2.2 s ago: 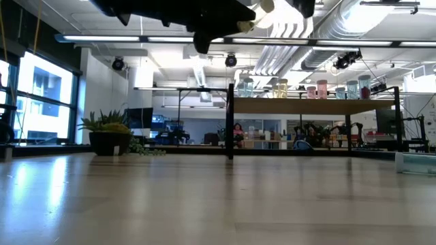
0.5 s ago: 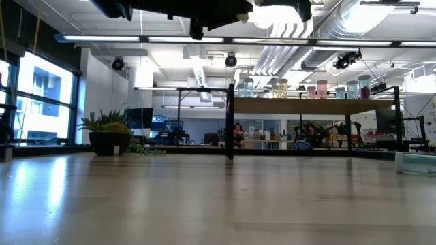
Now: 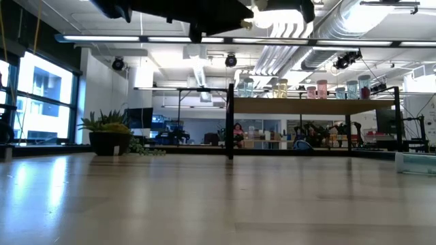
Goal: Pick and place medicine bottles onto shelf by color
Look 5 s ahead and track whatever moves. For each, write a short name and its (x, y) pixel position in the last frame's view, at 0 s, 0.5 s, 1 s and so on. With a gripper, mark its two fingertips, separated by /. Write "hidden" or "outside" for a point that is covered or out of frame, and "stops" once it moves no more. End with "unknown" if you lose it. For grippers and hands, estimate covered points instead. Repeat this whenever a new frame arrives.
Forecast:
yellow medicine bottle: (256, 14) (276, 43) (294, 67) (290, 79) (289, 83) (288, 85) stops
robot's left gripper: (247, 22)/(254, 14) (237, 25)/(245, 17) (231, 29)/(238, 22) (232, 29)/(239, 21) (232, 28)/(239, 21) (232, 29)/(239, 21) (232, 29)/(239, 21) (232, 29)/(239, 22) (232, 29)/(238, 22) (230, 34)/(237, 26) (230, 34)/(237, 26)
robot's right gripper: (255, 0)/(258, 9) (275, 29)/(279, 34) (291, 58)/(296, 60) (285, 72)/(290, 73) (283, 76)/(287, 77) (283, 78)/(288, 78) (283, 77)/(290, 78) (279, 75)/(286, 76) (283, 62)/(290, 64) (309, 49)/(313, 57) (356, 45)/(360, 56)

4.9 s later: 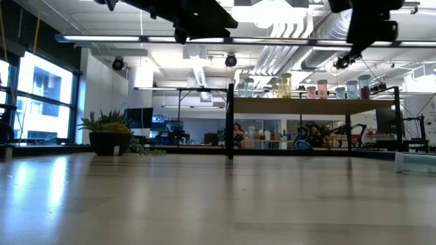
light blue medicine bottle: (420, 163) (420, 163) (420, 163) (420, 163) (420, 163) (418, 164) (357, 131) (275, 74) (234, 42) (222, 31) (221, 28)
robot's left gripper: (230, 34)/(237, 26) (230, 34)/(237, 26) (230, 34)/(237, 26) (231, 33)/(238, 24) (231, 32)/(238, 24) (229, 36)/(236, 29) (211, 52)/(209, 43) (209, 47)/(203, 32) (216, 38)/(212, 21) (223, 29)/(220, 12) (223, 26)/(221, 15)
robot's right gripper: (349, 45)/(352, 56) (388, 62)/(391, 71) (424, 87)/(423, 92) (434, 125)/(430, 121) outside outside (396, 157)/(394, 158) (287, 91)/(285, 97) (241, 61)/(240, 66) (226, 46)/(227, 52) (225, 43)/(226, 49)

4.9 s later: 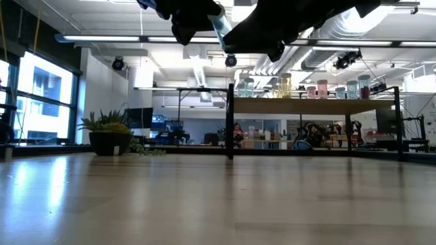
light blue medicine bottle: (221, 28) (223, 30) (226, 32) (232, 30) (238, 33) (246, 61) (250, 78) (250, 81) (249, 84) stops
robot's left gripper: (223, 27)/(221, 14) (223, 25)/(221, 16) (226, 31)/(225, 23) (230, 20)/(231, 15) (237, 26)/(238, 23) (251, 58)/(252, 56) (250, 69)/(252, 67) (247, 55)/(249, 53) (249, 78)/(251, 76) (248, 83)/(250, 82) (247, 83)/(250, 82)
robot's right gripper: (225, 43)/(226, 49) (225, 42)/(226, 50) (251, 4)/(253, 17) outside outside/(289, 7) (291, 1)/(291, 13) stops

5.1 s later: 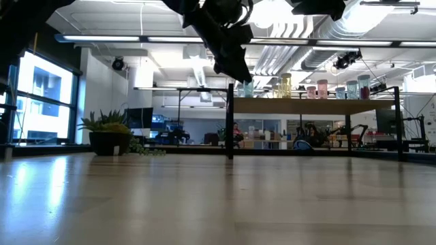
robot's left gripper: (247, 84)/(250, 82) (249, 81)/(252, 78) (247, 63)/(250, 59) (238, 35)/(240, 29) (237, 52)/(239, 44) (245, 46)/(246, 37) (244, 46)/(245, 37) (241, 49)/(241, 41) (239, 51)/(239, 42) (229, 54)/(228, 45) (221, 76)/(219, 66)
robot's right gripper: (291, 3)/(292, 14) (291, 3)/(292, 14) (291, 2)/(292, 14) (315, 21)/(316, 39) (372, 36)/(380, 57) outside outside outside outside outside (419, 130)/(425, 136)

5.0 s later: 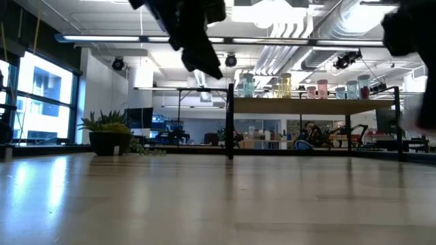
pink medicine bottle: (424, 125) (368, 60) (347, 48) (333, 41) (333, 39) (329, 21) (318, 7) hidden hidden hidden hidden
robot's left gripper: (221, 76)/(219, 66) (210, 75)/(207, 64) (220, 57)/(217, 44) (220, 56)/(216, 44) (227, 48)/(224, 39) (257, 29)/(259, 17) (288, 36)/(293, 24) outside outside outside outside
robot's right gripper: (419, 130)/(425, 136) (351, 58)/(355, 63) (333, 37)/(337, 40) (324, 35)/(330, 36) (324, 36)/(330, 37) (322, 14)/(326, 18) outside/(309, 2) outside outside stops

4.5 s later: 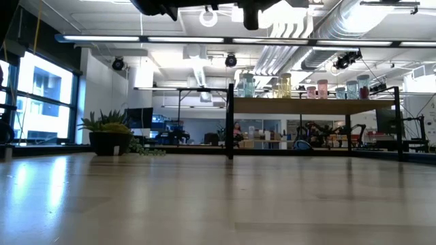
pink medicine bottle: hidden hidden hidden (301, 8) (294, 24) (290, 37) (290, 38) stops
robot's left gripper: outside outside outside (302, 10)/(305, 4) (295, 37)/(298, 31) (291, 48)/(294, 43) stops
robot's right gripper: outside outside outside outside outside (285, 8)/(289, 23) (284, 19)/(288, 32) (286, 23)/(289, 32) stops

